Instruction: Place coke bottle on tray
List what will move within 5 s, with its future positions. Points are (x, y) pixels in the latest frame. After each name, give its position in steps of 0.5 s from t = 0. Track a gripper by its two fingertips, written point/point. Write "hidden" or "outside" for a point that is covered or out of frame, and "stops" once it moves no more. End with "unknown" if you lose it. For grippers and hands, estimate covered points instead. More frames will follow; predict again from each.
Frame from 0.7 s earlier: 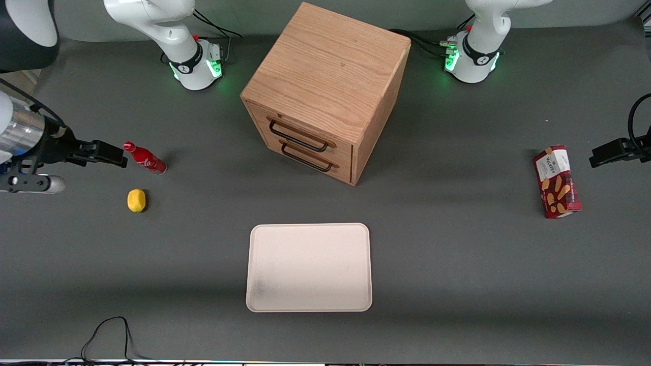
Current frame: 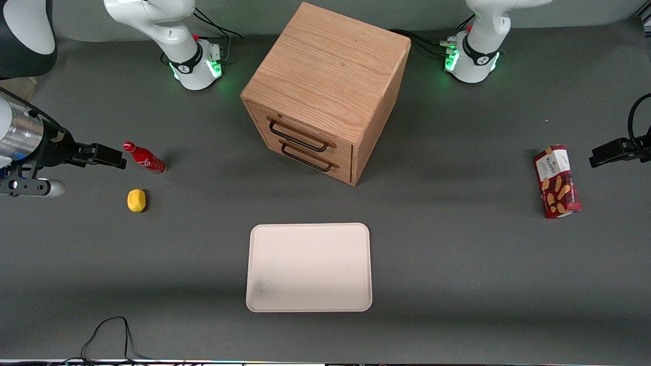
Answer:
red coke bottle: (146, 159) (146, 159) (146, 159) (146, 159) (146, 159) (146, 159) (146, 159) (146, 159) (146, 159) (139, 157) (112, 153)
gripper: (88, 163)/(124, 165) (82, 160)/(119, 163) (56, 131)/(94, 131) (48, 100)/(85, 96) (75, 118)/(107, 115) (105, 142)/(134, 138) (115, 148)/(142, 144) (118, 149)/(143, 145) (129, 149)/(138, 148) (123, 147)/(132, 145) (85, 140)/(96, 138)

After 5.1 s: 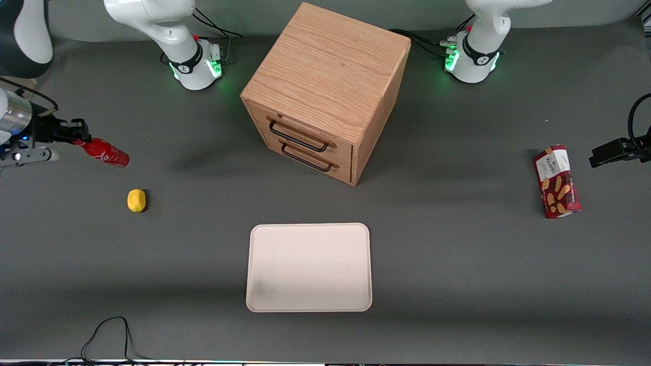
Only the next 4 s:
red coke bottle: (104, 151) (130, 177) (188, 224) (231, 262) (250, 277) (258, 282) stops
gripper: (78, 141)/(89, 140) (100, 168)/(113, 168) (173, 217)/(184, 218) (217, 254)/(227, 257) (238, 268)/(248, 271) (244, 269)/(254, 271) (235, 268)/(260, 274) (231, 268)/(262, 275) (213, 249)/(244, 257)

